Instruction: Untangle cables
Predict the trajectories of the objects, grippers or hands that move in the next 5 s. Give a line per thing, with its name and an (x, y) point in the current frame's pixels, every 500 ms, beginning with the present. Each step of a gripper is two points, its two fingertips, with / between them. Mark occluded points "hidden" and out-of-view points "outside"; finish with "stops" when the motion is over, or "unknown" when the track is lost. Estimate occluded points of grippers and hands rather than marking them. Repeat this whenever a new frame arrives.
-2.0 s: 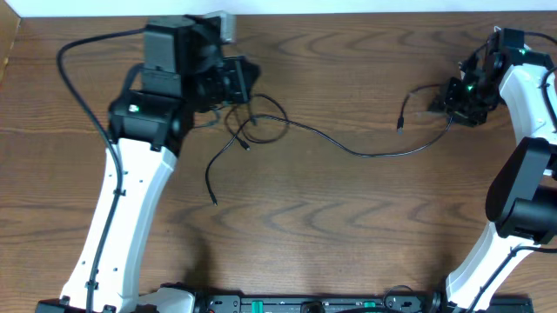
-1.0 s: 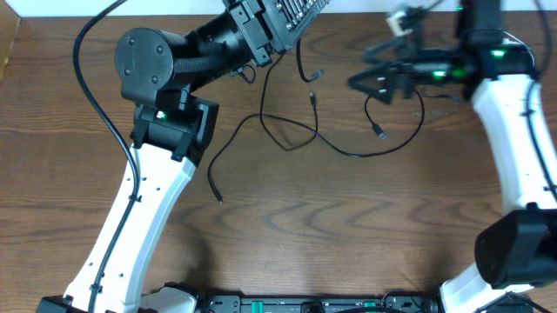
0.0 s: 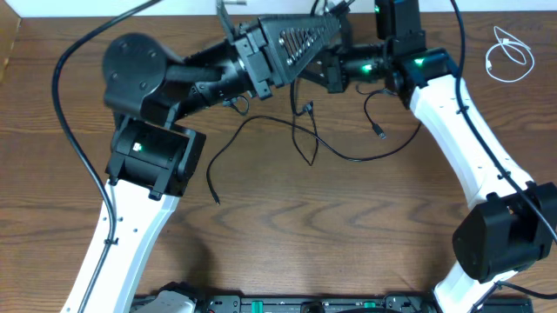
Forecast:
short black cable: (305, 100) (313, 91) (399, 130) (470, 96) (525, 114) (527, 140) (527, 152) stops
robot's left gripper: (334, 24)/(334, 25) (281, 78)/(285, 78) (257, 100)/(285, 101) (259, 104)/(286, 105) (259, 104)/(286, 105) (259, 104)/(286, 105) (259, 104)/(286, 105) (244, 102)/(272, 102) (201, 101)/(228, 95) stops
robot's right gripper: (297, 71)/(297, 71) (332, 88)/(332, 88) (420, 36)/(420, 36) outside outside outside outside (412, 67)/(440, 73) (362, 113)/(379, 108) (367, 130)/(381, 125) (375, 136)/(375, 136)

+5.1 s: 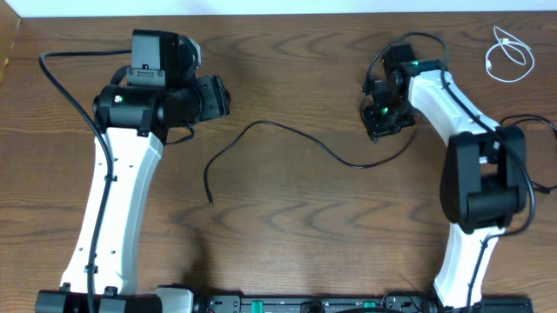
long black cable: (324, 145) (301, 151) (298, 156) (298, 156) (313, 156) (323, 148) (337, 124) (353, 89) (357, 83) stops
robot's left gripper: (201, 102)/(228, 96) (201, 101)/(228, 95) (201, 100)/(228, 94) (196, 98)/(223, 91) (198, 104)/(225, 98) (233, 117)/(258, 113) (254, 117)/(279, 116) (255, 118)/(280, 116) (256, 115)/(281, 113) (232, 127)/(259, 128) (243, 147)/(265, 142)
robot's right gripper: (372, 133)/(372, 133) (323, 177)/(326, 176) (299, 159)/(321, 148) (298, 151)/(309, 146) (333, 161)/(333, 161) (330, 147)/(330, 147) (345, 114)/(345, 114) outside outside outside (544, 1)/outside

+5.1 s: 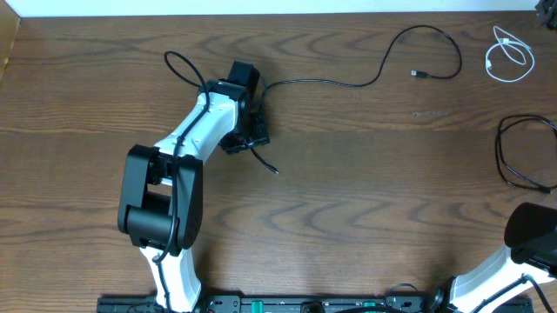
long black cable: (357, 83) (357, 82) (351, 87) (343, 94) (344, 95) (341, 94) (370, 85) (448, 89) (526, 181) (543, 190) (545, 176)
robot's left gripper: (243, 147)/(262, 142) (252, 152)/(262, 149) (265, 99)/(266, 99) (267, 98)/(269, 98) (270, 102)/(271, 102) (268, 101)/(269, 101) (265, 101)/(266, 101) (249, 107)/(269, 105) stops
robot's right gripper: (544, 1)/outside (543, 1)/outside (496, 21)/(520, 29) (396, 43)/(416, 35) (367, 78)/(378, 60) (321, 113)/(323, 93) (327, 81)/(327, 81) outside outside outside outside

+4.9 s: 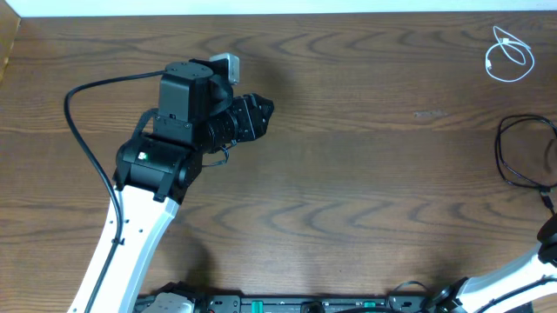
long black cable: (548, 178) (531, 170) (521, 162) (511, 154) (509, 149) (509, 146) stops
robot's left gripper: (252, 107)/(272, 105) (252, 107)/(272, 105) (247, 108)/(278, 105) (240, 118)/(280, 113) (239, 118)/(280, 112) (239, 118)/(280, 113) (240, 118)/(280, 113) (240, 118)/(280, 113) (240, 118)/(280, 113) (225, 129)/(268, 125) (163, 139)/(211, 130)
robot's right gripper: outside outside (540, 132)/outside (444, 84)/(488, 96) (415, 125)/(464, 123) (429, 118)/(486, 106) (423, 162)/(479, 149) (404, 174)/(454, 162) (404, 180)/(452, 170) stops

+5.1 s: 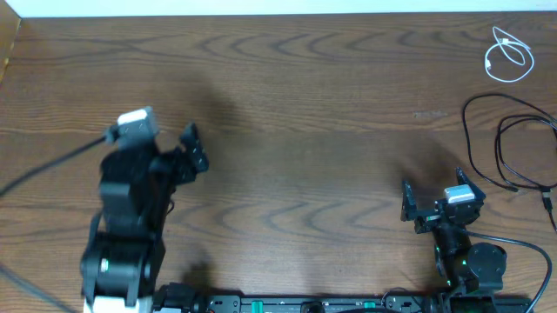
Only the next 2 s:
robot's left gripper: (147, 138)/(195, 127) (143, 167)/(190, 161) (154, 179)/(198, 174) stops

